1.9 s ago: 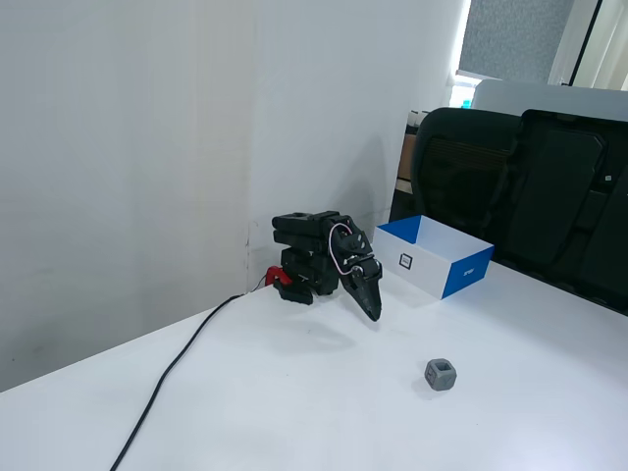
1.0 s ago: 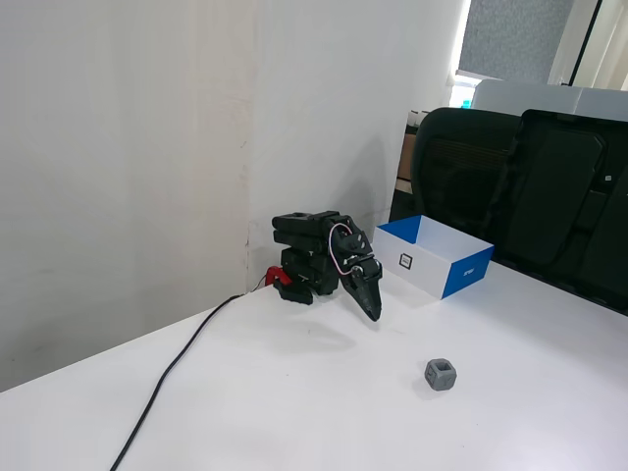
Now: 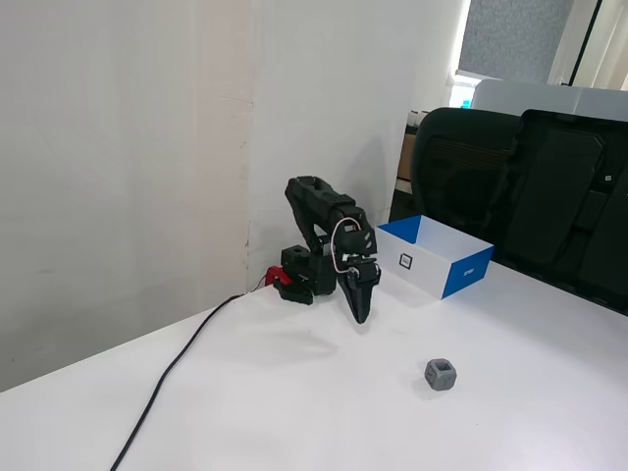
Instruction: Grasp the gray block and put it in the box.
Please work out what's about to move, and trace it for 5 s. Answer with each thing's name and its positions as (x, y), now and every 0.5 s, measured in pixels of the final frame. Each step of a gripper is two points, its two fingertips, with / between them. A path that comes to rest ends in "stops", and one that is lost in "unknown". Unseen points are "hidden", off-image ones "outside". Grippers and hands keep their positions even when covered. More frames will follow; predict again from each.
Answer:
black gripper: (359, 323)/(362, 323) (371, 329)/(375, 329) (391, 345)/(395, 344) (403, 350)/(413, 350) (414, 353)/(430, 354) (425, 355)/(446, 357) (427, 355)/(446, 357) (428, 354)/(444, 356) (429, 354)/(446, 356) (429, 354)/(449, 356) (428, 356)/(452, 359)

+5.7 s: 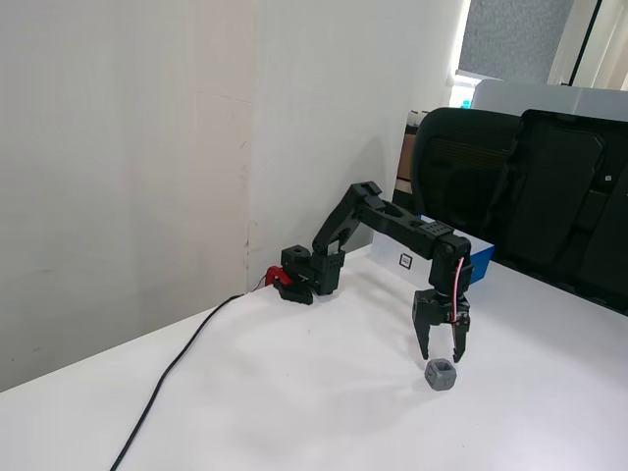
gray block: (441, 375) (441, 375) (440, 375) (438, 375) (436, 376) (432, 374) (435, 362) (457, 330) (475, 294) (474, 247) (451, 217)
black gripper: (426, 359)/(456, 362) (425, 362)/(456, 365) (423, 365)/(455, 368) (420, 369)/(453, 372) (418, 372)/(450, 374) (417, 371)/(445, 373) (422, 358)/(449, 362) (443, 329)/(470, 332) (462, 295)/(485, 293) (463, 250)/(482, 245) (442, 222)/(455, 217)

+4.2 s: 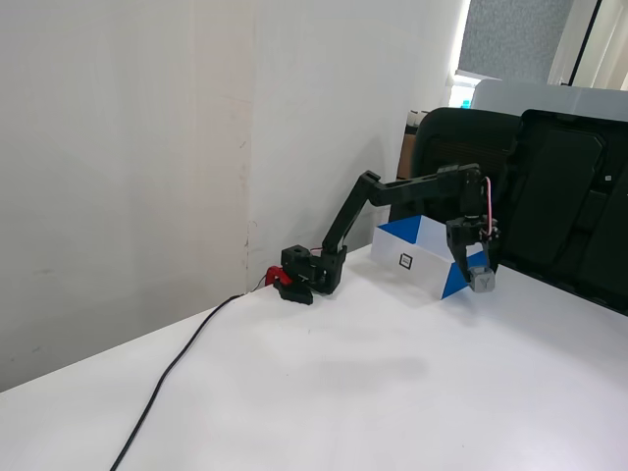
gray block: (482, 280) (469, 225) (439, 212) (426, 240) hidden hidden hidden hidden hidden hidden hidden
black gripper: (469, 282)/(492, 278) (459, 230)/(475, 224) (431, 217)/(442, 212) (421, 217)/(434, 212) (419, 222)/(427, 217) (436, 238)/(442, 235) (423, 277)/(428, 276) (409, 298)/(414, 296) (397, 313)/(401, 311) (385, 318)/(389, 315) (381, 319)/(385, 316)

